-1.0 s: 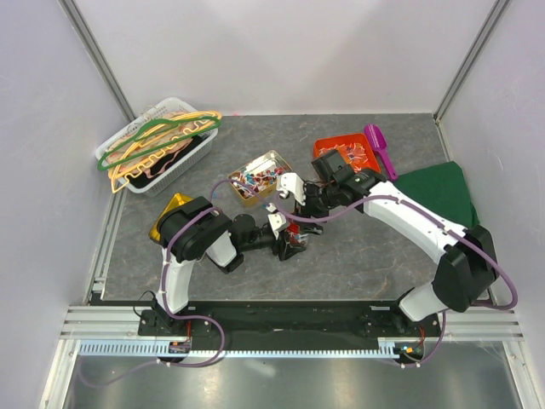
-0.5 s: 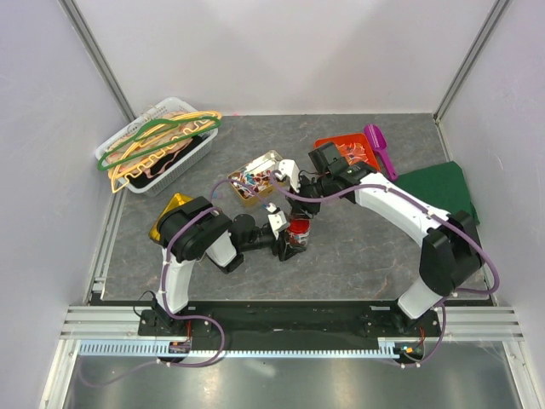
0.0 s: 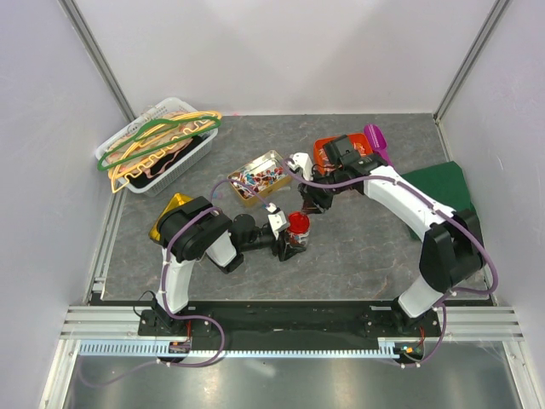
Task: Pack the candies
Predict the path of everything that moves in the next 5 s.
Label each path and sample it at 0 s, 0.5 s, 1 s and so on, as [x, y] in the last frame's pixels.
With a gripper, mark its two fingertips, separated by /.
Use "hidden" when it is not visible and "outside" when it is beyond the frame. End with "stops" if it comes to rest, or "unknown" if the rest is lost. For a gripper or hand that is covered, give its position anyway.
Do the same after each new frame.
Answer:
robot's right gripper: [301, 214]/[303, 208] [304, 220]/[305, 216] [305, 223]/[306, 220] [310, 239]/[311, 235] [296, 208]/[297, 201] [289, 215]/[291, 208] [290, 218]/[291, 214] [297, 219]/[298, 217] [306, 223]/[307, 221] [311, 243]/[312, 241] [300, 218]/[303, 210]

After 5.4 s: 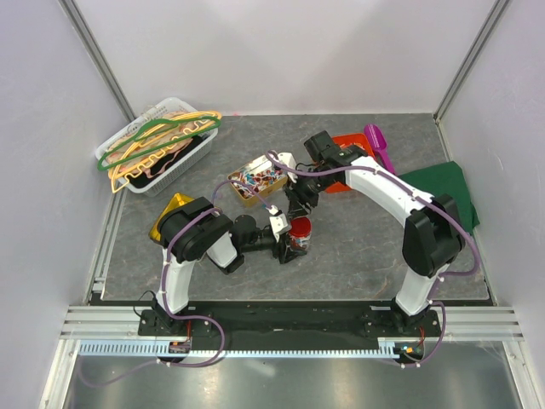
robot's left gripper: [301, 232]/[307, 251] [301, 232]/[307, 251] [301, 232]/[307, 251] [302, 233]/[307, 253] [301, 232]/[306, 251] [299, 230]/[306, 253] [290, 229]/[297, 256] [273, 218]/[283, 246] [244, 159]/[262, 185] [191, 141]/[216, 157] [180, 146]/[206, 160]
robot's right gripper: [288, 218]/[290, 210] [289, 221]/[290, 216] [295, 217]/[296, 216] [302, 221]/[303, 220] [311, 223]/[315, 208] [317, 207]/[328, 185] [320, 204]/[332, 180] [323, 197]/[338, 174] [331, 179]/[352, 158] [375, 129]/[412, 117] [387, 127]/[426, 119]

